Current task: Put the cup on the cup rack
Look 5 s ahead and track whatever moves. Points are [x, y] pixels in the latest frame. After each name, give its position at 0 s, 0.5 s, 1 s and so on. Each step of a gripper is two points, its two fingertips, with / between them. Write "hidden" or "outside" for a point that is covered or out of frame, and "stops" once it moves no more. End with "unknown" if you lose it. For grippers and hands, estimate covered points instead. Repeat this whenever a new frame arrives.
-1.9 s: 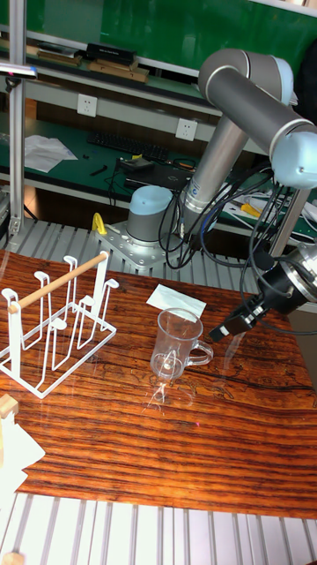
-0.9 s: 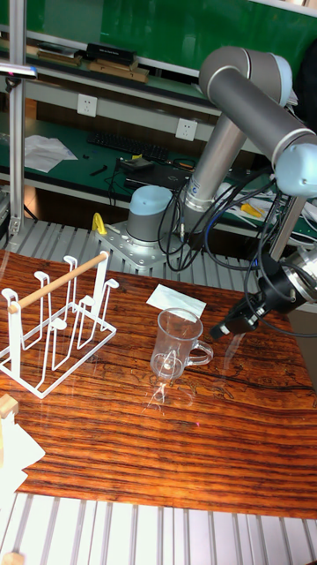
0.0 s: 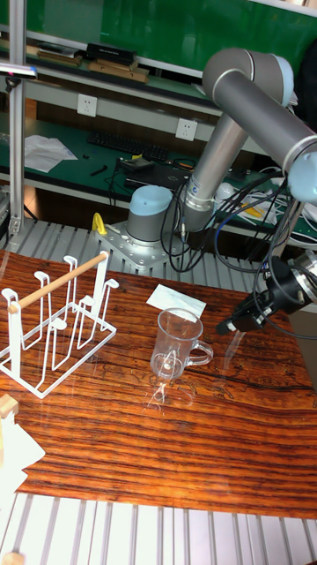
black two-finger gripper: [219, 331]/[218, 328] [217, 327]/[215, 324] [214, 322]/[213, 319] [212, 320]/[212, 317] [212, 321]/[212, 318] [213, 322]/[212, 319] [214, 324]/[213, 321] [215, 326]/[214, 323] [216, 329]/[215, 326] [216, 333]/[215, 330] [216, 337]/[215, 334]

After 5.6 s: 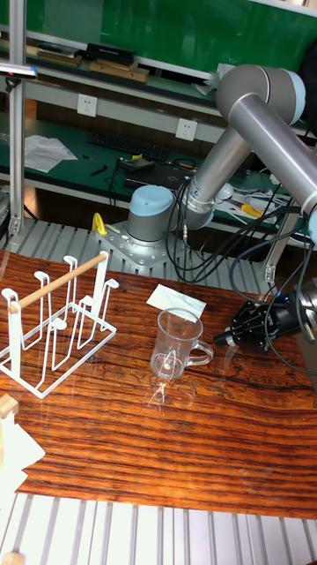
black two-finger gripper: [216, 342]/[215, 339] [220, 351]/[216, 335] [223, 360]/[217, 331] [222, 363]/[215, 330] [214, 362]/[211, 333] [212, 363]/[209, 334] [211, 363]/[208, 335] [209, 364]/[206, 336] [207, 364]/[205, 337] [206, 364]/[204, 338] [204, 363]/[203, 339]

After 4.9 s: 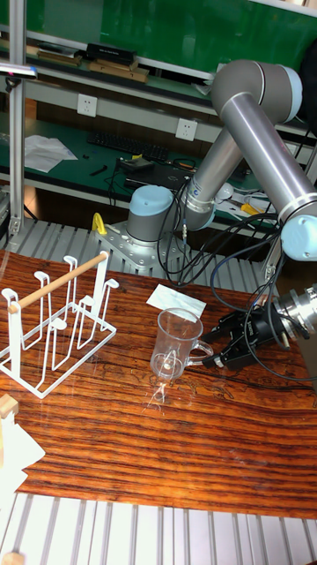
black two-finger gripper: [205, 363]/[203, 339] [204, 363]/[202, 340] [204, 363]/[202, 340] [204, 363]/[202, 341] [202, 361]/[201, 340] [201, 358]/[200, 338] [200, 356]/[199, 336] [199, 354]/[199, 334] [200, 356]/[200, 336] [201, 360]/[200, 338] [201, 361]/[200, 340]

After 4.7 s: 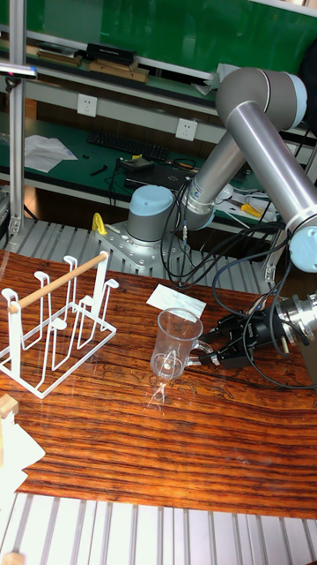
clear plastic cup with handle: [177, 344] [177, 344] [178, 343] [180, 338] [182, 341] [185, 345] [189, 353] [195, 361] [202, 369] [205, 367] [207, 364]
black two-finger gripper: [201, 361]/[200, 339] [201, 361]/[200, 341] [198, 354]/[198, 349] [196, 349]/[196, 345] [199, 351]/[199, 347] [203, 354]/[202, 350] [209, 359]/[207, 355] [212, 362]/[210, 357] [211, 360]/[209, 355] [211, 356]/[210, 352] [212, 353]/[211, 348]

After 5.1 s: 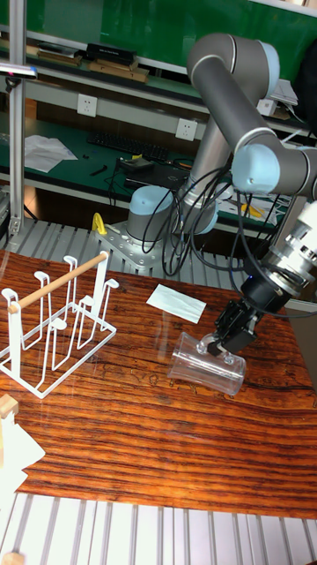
clear plastic cup with handle: [208, 363] [211, 361] [215, 359] [217, 357] [219, 355] [225, 357] [231, 360] [227, 357] [227, 356] [228, 353] [224, 339]
black two-finger gripper: [212, 352]/[211, 348] [215, 350]/[214, 346] [218, 348]/[217, 344] [219, 346]/[218, 341] [222, 343]/[221, 339] [229, 346]/[228, 341] [235, 348]/[234, 343] [232, 345]/[232, 341] [231, 345]/[231, 340] [231, 341]/[231, 336] [228, 328]/[228, 323]

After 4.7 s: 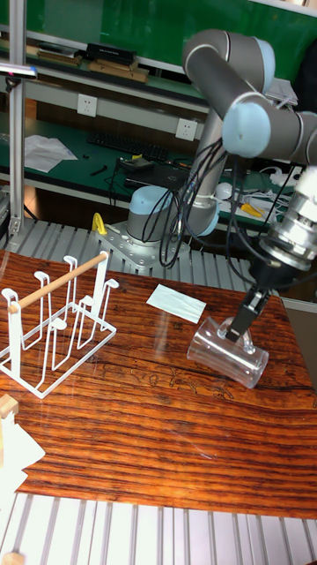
clear plastic cup with handle: [228, 351] [222, 332] [216, 322] [207, 319] [205, 323] [209, 331] [216, 336] [224, 339] [218, 338] [203, 334] [187, 330]
black two-finger gripper: [231, 339]/[231, 335] [226, 320]/[226, 315] [221, 311]/[221, 306] [213, 306]/[214, 302] [213, 310]/[214, 305] [219, 318]/[220, 314] [225, 324]/[226, 319] [232, 327]/[232, 322] [225, 325]/[226, 321] [211, 322]/[212, 317] [196, 318]/[197, 313]

